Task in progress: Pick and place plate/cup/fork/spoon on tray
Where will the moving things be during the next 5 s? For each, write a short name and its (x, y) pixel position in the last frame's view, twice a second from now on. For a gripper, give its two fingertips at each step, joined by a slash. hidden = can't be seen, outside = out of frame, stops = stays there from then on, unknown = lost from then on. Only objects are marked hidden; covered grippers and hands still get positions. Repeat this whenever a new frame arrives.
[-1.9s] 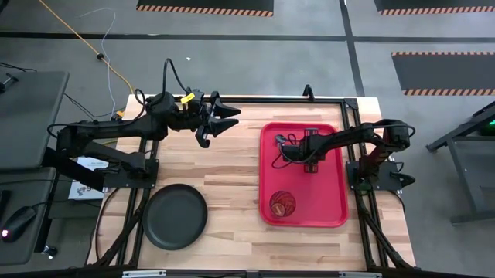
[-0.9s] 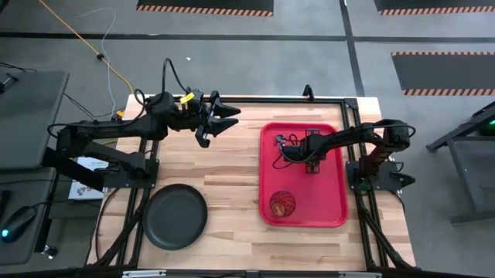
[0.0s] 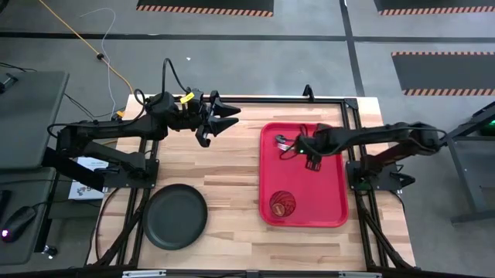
robot's left gripper: (241, 111)/(239, 120) (241, 109)/(239, 117) (241, 109)/(239, 117) (241, 109)/(239, 117) (241, 110)/(240, 118) (240, 103)/(241, 110) (242, 123)/(242, 133) (227, 145)/(225, 159) (204, 175)/(197, 189) (200, 183)/(193, 196) (199, 183)/(193, 195)
robot's right gripper: (310, 153)/(313, 143) (309, 151)/(310, 151) (316, 155)/(316, 155) (317, 156)/(317, 156) (317, 153)/(317, 153) (318, 148)/(318, 148) (317, 139)/(317, 139) stops

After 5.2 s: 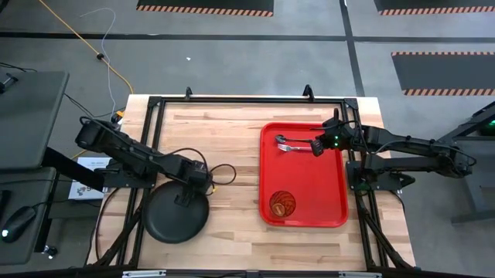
dark grey plate: (176, 212) (196, 212) (224, 126) (262, 104) (267, 106) (272, 110) (276, 115) (294, 140) (295, 145) (295, 141) (301, 142)
robot's left gripper: (198, 185)/(194, 193) (203, 180)/(203, 180) (204, 100)/(204, 100) (234, 87)/(234, 87) (241, 94)/(241, 94) (241, 95)/(241, 95) (248, 101)/(248, 101) (267, 124)/(267, 124) (267, 130)/(267, 130) (267, 128)/(267, 128) (274, 135)/(274, 135)
robot's right gripper: (315, 138)/(315, 138) (316, 138)/(316, 138) (315, 137)/(315, 137) (309, 119)/(309, 119) (324, 109)/(324, 109) (329, 102)/(329, 102) (329, 102)/(329, 102) (328, 103)/(328, 103) (328, 103)/(328, 103) (328, 103)/(328, 103) (324, 104)/(324, 104)

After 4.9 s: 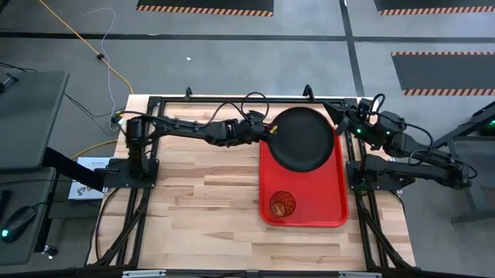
dark grey plate: (301, 139) (304, 154) (302, 167) (298, 172) (296, 176) stops
robot's left gripper: (272, 130)/(272, 130) (276, 145)/(276, 145) (274, 157)/(274, 157) (271, 161)/(272, 161) (272, 162)/(272, 162) (271, 158)/(273, 159) (272, 148)/(277, 151) (263, 157)/(263, 158) (264, 172)/(264, 172) (272, 175)/(272, 175) (273, 166)/(273, 166)

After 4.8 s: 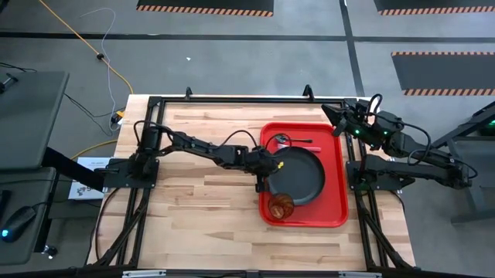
robot's left gripper: (273, 172)/(273, 172) (260, 162)/(260, 162) (260, 169)/(260, 169) (265, 174)/(265, 174) (265, 172)/(265, 172) (259, 136)/(259, 136) (209, 117)/(209, 117) (183, 123)/(183, 123) (187, 138)/(187, 138) (184, 138)/(184, 138) (188, 148)/(188, 148)
robot's right gripper: (322, 106)/(322, 106) (322, 106)/(322, 106) (322, 106)/(322, 106) (322, 106)/(322, 106) (322, 107)/(322, 107) (322, 107)/(322, 107) (320, 109)/(320, 109) (319, 111)/(319, 111) (319, 112)/(319, 112) stops

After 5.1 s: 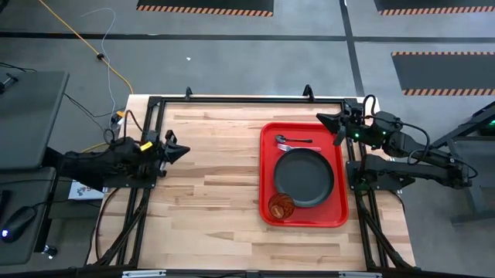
robot's left gripper: (190, 150)/(190, 150) (197, 157)/(197, 157) (200, 164)/(200, 164) stops
robot's right gripper: (317, 115)/(317, 115) (317, 116)/(317, 116) (316, 125)/(316, 125) (330, 135)/(330, 135) (320, 146)/(320, 146) (313, 158)/(313, 158) stops

